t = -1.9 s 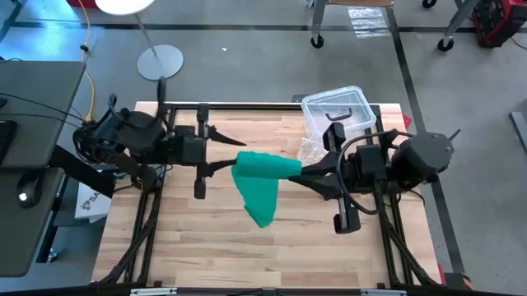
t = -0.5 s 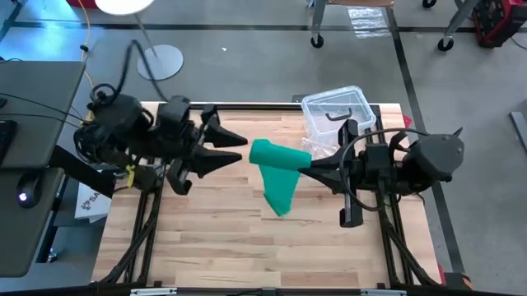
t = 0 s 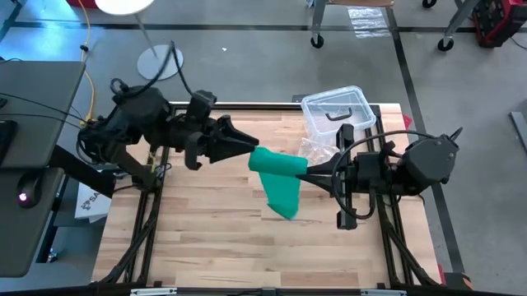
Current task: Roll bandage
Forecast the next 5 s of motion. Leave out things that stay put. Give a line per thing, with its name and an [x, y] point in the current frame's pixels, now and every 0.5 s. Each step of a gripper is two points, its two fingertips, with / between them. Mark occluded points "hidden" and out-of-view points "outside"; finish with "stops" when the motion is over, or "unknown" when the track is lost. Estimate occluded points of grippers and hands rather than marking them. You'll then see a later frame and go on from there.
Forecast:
green bandage roll: [279, 176] [280, 176] [282, 171] [284, 166] [278, 169] [278, 179] [276, 178] [277, 174] [275, 170] [272, 164] [270, 160]
robot's left gripper: [258, 143]/[255, 148] [253, 145]/[251, 148] [262, 150]/[262, 153] [264, 148]/[264, 148] [262, 156]/[262, 156] [255, 178]/[255, 179] [259, 159]/[255, 174] [265, 147]/[263, 153] [263, 155]/[263, 156] [257, 143]/[257, 144] [251, 135]/[251, 136]
robot's right gripper: [297, 173]/[297, 173] [297, 169]/[297, 169] [298, 165]/[298, 165] [298, 167]/[299, 164] [302, 172]/[303, 158] [298, 172]/[298, 164] [296, 165]/[296, 165] [290, 175]/[290, 174] [292, 180]/[292, 177] [305, 195]/[303, 176] [291, 164]/[296, 147]

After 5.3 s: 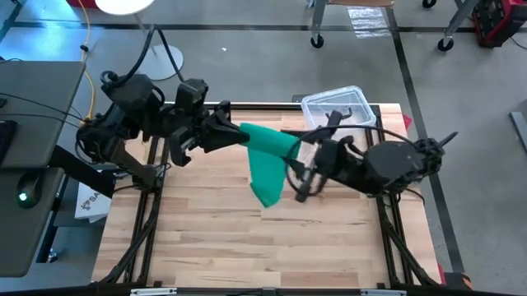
green bandage roll: [268, 160] [279, 154] [292, 150] [279, 150] [259, 158] [260, 168] [255, 168] [260, 162] [260, 169] stops
robot's left gripper: [251, 137]/[251, 137] [247, 157]/[247, 158] [249, 161]/[249, 161] [229, 152]/[228, 153] [233, 137]/[232, 138] [236, 144]/[235, 146] [243, 154]/[242, 156] [247, 152]/[246, 154] [255, 151]/[255, 153] [251, 161]/[251, 162] [253, 163]/[250, 171]
robot's right gripper: [274, 149]/[282, 133] [295, 116]/[296, 115] [321, 118]/[321, 118] [317, 108]/[317, 108] [280, 174]/[280, 174] [303, 165]/[307, 149] [320, 202]/[318, 180] [308, 178]/[306, 155] [304, 171]/[302, 150] [278, 178]/[279, 156] [279, 162]/[279, 161]

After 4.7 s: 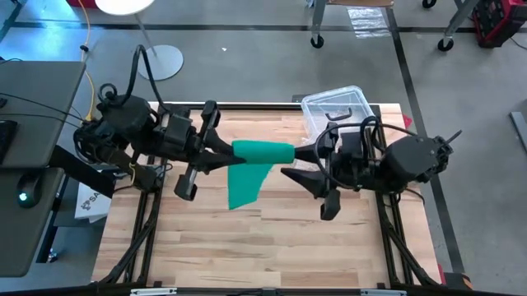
green bandage roll: [257, 168] [264, 170] [266, 169] [261, 174] [257, 179] [264, 178] [271, 169] [274, 164] stops
robot's left gripper: [252, 164]/[251, 165] [255, 158]/[251, 168] [258, 150]/[257, 155] [250, 172]/[250, 173] [250, 168]/[248, 177] [259, 157]/[259, 164] [261, 157]/[261, 158] [258, 151]/[258, 152] [258, 150]/[258, 151] [259, 149]/[259, 150] [263, 153]/[262, 154]
robot's right gripper: [278, 167]/[280, 151] [282, 162]/[283, 160] [282, 173]/[282, 171] [275, 184]/[276, 169] [273, 169]/[273, 167] [279, 177]/[279, 174] [296, 188]/[295, 166] [311, 181]/[312, 159] [300, 171]/[305, 150] [298, 184]/[302, 159] [288, 174]/[292, 152]

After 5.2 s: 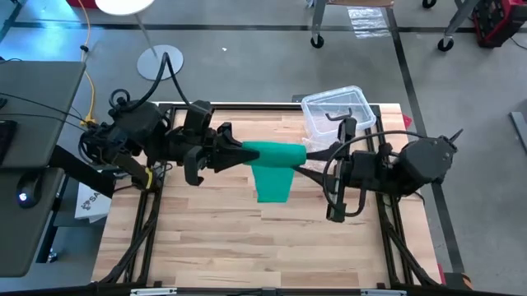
green bandage roll: [273, 167] [275, 173] [282, 165] [286, 155] [286, 150] [293, 174] [287, 189] [286, 182] [285, 176] [278, 179] [270, 186]
robot's left gripper: [264, 154]/[263, 156] [248, 162]/[239, 176] [250, 148]/[246, 169] [276, 119]/[281, 140] [268, 102]/[273, 121] [247, 124]/[251, 142] [250, 145]/[250, 166] [250, 128]/[253, 156] [273, 142]/[276, 169] [293, 140]/[295, 147] [296, 138]/[296, 138]
robot's right gripper: [288, 165]/[290, 156] [298, 163]/[298, 162] [324, 154]/[324, 153] [321, 162]/[320, 161] [321, 173]/[321, 173] [319, 176]/[319, 176] [318, 178]/[318, 177] [316, 172]/[316, 171] [312, 165]/[312, 165] [317, 201]/[316, 200] [299, 229]/[299, 228]

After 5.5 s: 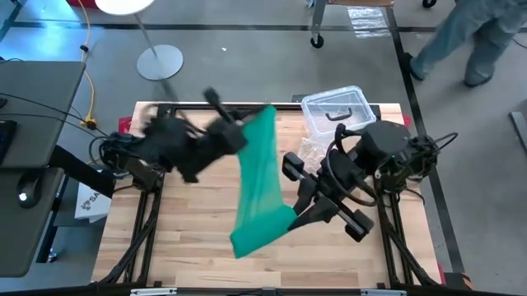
green bandage roll: [261, 192] [245, 181] [230, 170] [232, 177] [236, 178] [247, 164] [274, 159] [313, 152] [312, 154] [310, 156] [303, 159]
robot's left gripper: [271, 101]/[271, 101] [245, 101]/[245, 101] [254, 100]/[254, 100] [239, 89]/[239, 89] [235, 92]/[243, 103] [217, 109]/[227, 126] [229, 120]/[238, 137] [255, 113]/[266, 131] [244, 114]/[253, 132] [257, 160]/[264, 178] [258, 167]/[264, 191]
robot's right gripper: [290, 231]/[289, 230] [258, 183]/[258, 183] [242, 219]/[242, 218] [252, 216]/[251, 215] [267, 219]/[266, 218] [293, 172]/[293, 172] [302, 183]/[302, 183] [354, 144]/[353, 144] [355, 112]/[356, 112] [368, 136]/[368, 135] [325, 163]/[325, 162]

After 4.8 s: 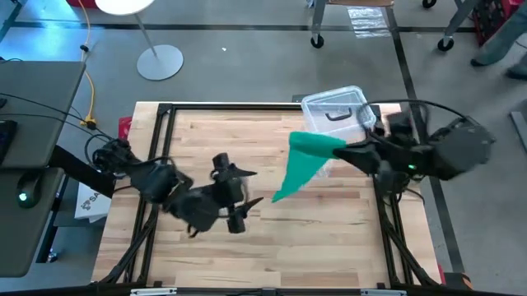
green bandage roll: [310, 157] [293, 162] [279, 167] [271, 170] [267, 166] [266, 157] [266, 157] [267, 162] [270, 165] [273, 162] [273, 160]
robot's left gripper: [256, 171]/[262, 194] [265, 159]/[273, 186] [254, 160]/[264, 186] [248, 149]/[262, 179] [243, 149]/[257, 174] [245, 163]/[257, 191] [248, 151]/[261, 179] [250, 150]/[263, 178] [261, 153]/[271, 180] [265, 145]/[273, 162] [259, 146]/[259, 147]
robot's right gripper: [334, 153]/[334, 152] [318, 163]/[317, 163] [317, 149]/[317, 148] [307, 146]/[306, 145] [297, 145]/[297, 145] [296, 140]/[295, 139] [296, 140]/[296, 140] [297, 142]/[296, 142] [293, 146]/[293, 145] [286, 148]/[286, 148] [287, 152]/[283, 145]

